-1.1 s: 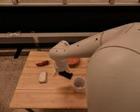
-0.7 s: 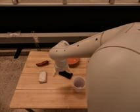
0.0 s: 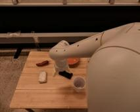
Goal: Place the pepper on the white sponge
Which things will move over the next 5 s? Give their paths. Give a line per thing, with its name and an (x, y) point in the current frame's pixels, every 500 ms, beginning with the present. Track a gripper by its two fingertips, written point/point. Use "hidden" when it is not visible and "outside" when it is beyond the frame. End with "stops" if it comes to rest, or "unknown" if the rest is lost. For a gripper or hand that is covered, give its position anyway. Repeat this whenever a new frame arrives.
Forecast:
robot's right gripper: (55, 76)/(70, 72) (55, 76)/(70, 72) (55, 76)/(70, 72) (55, 76)/(70, 72) (50, 72)/(63, 66) (44, 65)/(54, 57) (45, 65)/(52, 56) (42, 70)/(49, 61) (40, 69)/(47, 60) (41, 69)/(46, 61) (43, 67)/(45, 64)

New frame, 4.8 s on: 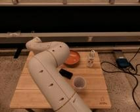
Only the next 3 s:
dark red pepper: hidden hidden (43, 66) (43, 70) (43, 73) (42, 75) (41, 75)
robot's right gripper: (42, 68)/(46, 63) (44, 66)/(45, 65) (45, 68)/(45, 68) (44, 74)/(45, 74) (44, 76)/(45, 75) (41, 80)/(45, 73) (39, 82)/(46, 71)

